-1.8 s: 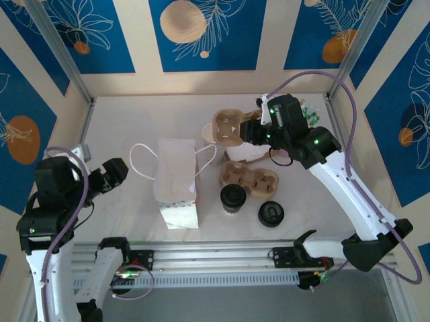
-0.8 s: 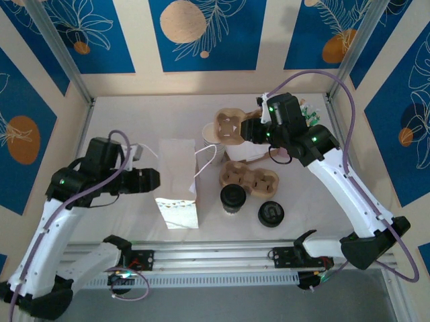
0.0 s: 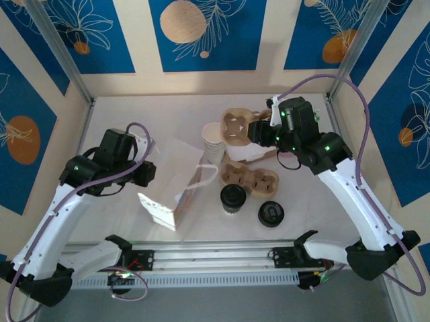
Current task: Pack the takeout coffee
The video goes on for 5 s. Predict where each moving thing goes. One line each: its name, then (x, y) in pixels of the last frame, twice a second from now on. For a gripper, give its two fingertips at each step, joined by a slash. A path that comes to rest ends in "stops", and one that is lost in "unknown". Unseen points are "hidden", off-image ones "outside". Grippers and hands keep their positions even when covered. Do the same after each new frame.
brown pulp cup carrier: (252, 127) (254, 132) (244, 131) (234, 130) (207, 134) (182, 142) (176, 150) (177, 154) (180, 155) (181, 158) (181, 163)
patterned paper bag with handles: (172, 183) (184, 183) (185, 181) (186, 179) stops
robot's left gripper: (152, 170)/(154, 171) (166, 169)/(166, 170) (169, 156)/(174, 160) (145, 136)/(169, 153) (131, 157)/(153, 160) (130, 173)/(147, 171) (129, 175)/(147, 173) (127, 176)/(147, 174) (125, 176)/(145, 174) (121, 176)/(141, 173) (116, 176)/(137, 173)
robot's right gripper: (251, 128)/(261, 127) (255, 133)/(265, 132) (246, 139)/(255, 137) (238, 136)/(248, 134) (203, 133)/(211, 131) (181, 147)/(189, 144) (175, 153)/(183, 151) (175, 157)/(183, 155) (181, 157)/(189, 155) (179, 160)/(187, 156) (180, 163)/(188, 158)

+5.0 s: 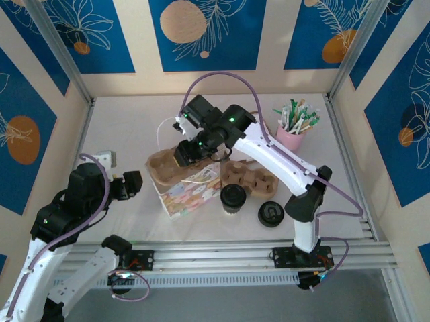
brown pulp cup carrier: (181, 163) (181, 167) (181, 169) (182, 168) (183, 168) (183, 168) (183, 167) (184, 166) (184, 168) stops
robot's left gripper: (116, 176)/(137, 173) (116, 176)/(137, 173) (117, 176)/(138, 173) (121, 176)/(142, 174) (128, 168)/(147, 165) (129, 168)/(147, 164) (127, 168)/(146, 164) (128, 168)/(146, 164) (131, 167)/(149, 164) (136, 164)/(154, 161) (143, 162)/(163, 161)
robot's right gripper: (180, 162)/(188, 158) (181, 167)/(189, 162) (179, 169)/(187, 164) (181, 169)/(190, 164) (180, 169)/(189, 164) (183, 167)/(191, 162) (184, 165)/(193, 161) (185, 164)/(194, 160) (184, 168)/(193, 164) stops

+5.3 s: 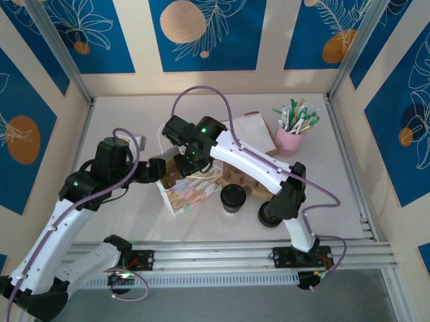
robot's left gripper: (143, 164)/(163, 164) (141, 163)/(161, 163) (141, 163)/(161, 164) (141, 163)/(159, 164) (139, 165)/(157, 165) (138, 167)/(156, 167) (140, 167)/(155, 166) (143, 160)/(158, 160) (139, 150)/(157, 150) (130, 163)/(150, 163) (125, 173)/(145, 173)
robot's right gripper: (186, 171)/(194, 166) (186, 168)/(195, 163) (184, 169)/(196, 162) (181, 166)/(194, 160) (177, 158)/(192, 151) (180, 157)/(192, 151) (183, 158)/(195, 152) (185, 157)/(199, 150) (200, 151)/(219, 138) (198, 150)/(212, 129) (192, 150)/(200, 128)

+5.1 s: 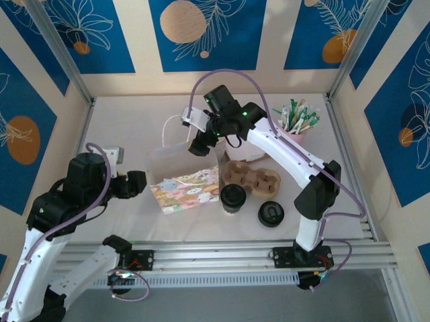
brown pulp cup carrier: hidden (187, 185) (189, 186) hidden (185, 189) (180, 192) (178, 186) stops
patterned paper bag with handles: (183, 175) (183, 176) (184, 177) (185, 178) (182, 181) (174, 185) (172, 179) (173, 177) stops
robot's left gripper: (123, 175)/(143, 175) (118, 178)/(138, 177) (117, 178)/(138, 177) (121, 175)/(141, 174) (122, 173)/(142, 172) (112, 172)/(132, 168) (101, 167)/(123, 160) (120, 173)/(136, 167) (124, 167)/(139, 161) (129, 166)/(142, 162) (131, 167)/(145, 164)
robot's right gripper: (191, 148)/(198, 127) (188, 148)/(191, 136) (189, 151)/(190, 146) (196, 154)/(198, 152) (197, 158)/(198, 158) (192, 167)/(193, 167) (192, 164)/(193, 164) (189, 163)/(191, 163) (182, 166)/(206, 160) (215, 179)/(242, 164) (243, 200)/(265, 194)

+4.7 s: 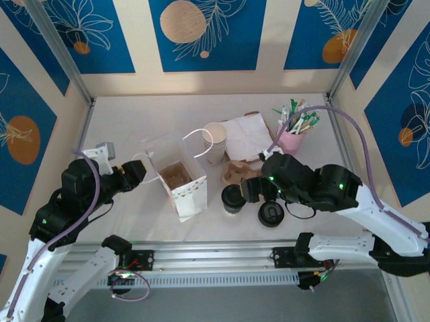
robot's left gripper: (130, 166)/(143, 162) (131, 168)/(145, 165) (127, 171)/(143, 169) (124, 173)/(141, 172) (123, 174)/(140, 173) stops
robot's right gripper: (245, 186)/(272, 177) (238, 199)/(258, 188) (247, 195)/(253, 174) (237, 199)/(235, 177) (235, 204)/(232, 186) (235, 204)/(232, 183) (234, 202)/(231, 184) (234, 202)/(231, 185) (234, 203)/(231, 185) (234, 201)/(232, 181) (233, 198)/(233, 175)

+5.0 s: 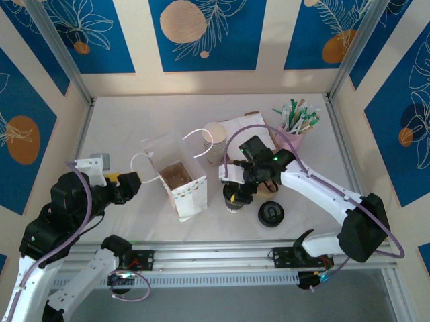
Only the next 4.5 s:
coffee cup with black lid: (234, 196) (233, 199) (233, 199) (233, 199) (233, 199) (232, 200) (231, 201) (232, 197) (237, 193) (241, 184)
robot's left gripper: (121, 174)/(138, 172) (121, 174)/(138, 172) (119, 175)/(136, 173) (117, 175)/(135, 173) (117, 175)/(135, 173) (117, 175)/(135, 173) (116, 175)/(134, 173) (103, 166)/(124, 164) (109, 135)/(132, 134) (120, 127)/(132, 120)
robot's right gripper: (233, 198)/(233, 175) (232, 199)/(233, 177) (235, 191)/(242, 168) (236, 204)/(237, 182) (236, 206)/(235, 185) (235, 205)/(234, 187) (235, 206)/(234, 188) (235, 203)/(235, 188) (239, 197)/(242, 179) (245, 190)/(252, 172)

